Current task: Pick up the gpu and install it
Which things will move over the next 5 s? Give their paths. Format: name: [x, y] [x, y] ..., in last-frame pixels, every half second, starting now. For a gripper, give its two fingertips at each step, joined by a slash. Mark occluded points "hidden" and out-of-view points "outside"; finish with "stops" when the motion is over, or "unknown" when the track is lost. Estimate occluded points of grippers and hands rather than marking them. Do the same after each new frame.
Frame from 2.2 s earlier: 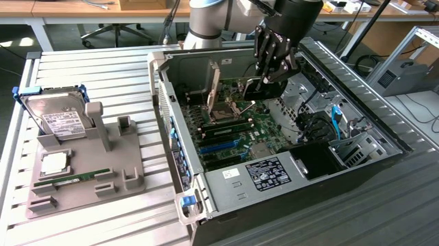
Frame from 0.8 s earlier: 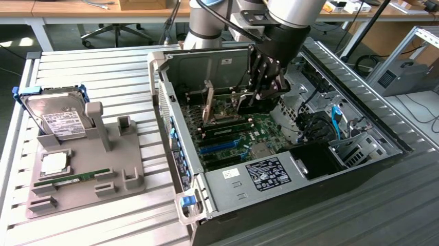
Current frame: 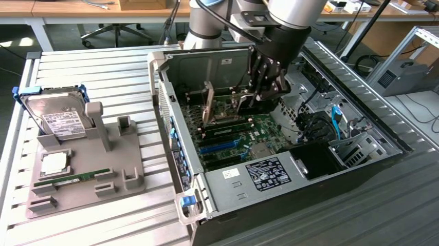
graphics card with metal bracket: [243, 105] [243, 107] [244, 109] [244, 110] [243, 111] [243, 113] [242, 113] [242, 114] [241, 115] stops
gripper: [252, 95]/[255, 102] [253, 97]/[256, 104] [254, 99]/[257, 106] [254, 100]/[257, 107] [253, 103]/[256, 109] [253, 103]/[256, 110] [253, 103]/[256, 110] [251, 104]/[254, 111] [250, 105]/[254, 111] stops

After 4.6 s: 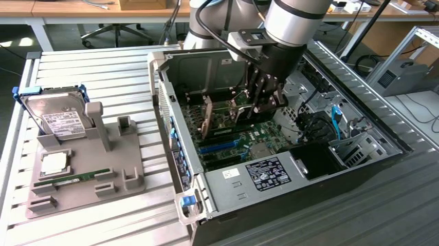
graphics card with metal bracket: [240, 116] [240, 118] [239, 119] [239, 120] [238, 120] [237, 120] [236, 121] [235, 122] stops
gripper: [250, 107]/[253, 113] [249, 108]/[252, 115] [248, 110]/[252, 116] [248, 111]/[251, 117] [247, 112]/[251, 118] [247, 112]/[250, 118] [246, 112]/[249, 118] [244, 113]/[248, 120] stops

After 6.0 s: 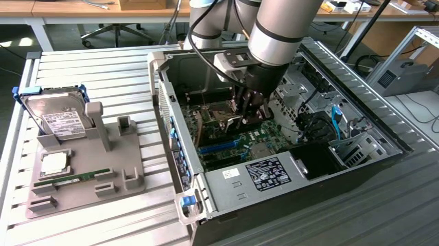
gripper: [239, 117]/[242, 123] [237, 117]/[241, 124] [236, 119]/[239, 126] [235, 120]/[239, 126] [234, 120]/[237, 126] [234, 120]/[237, 127] stops

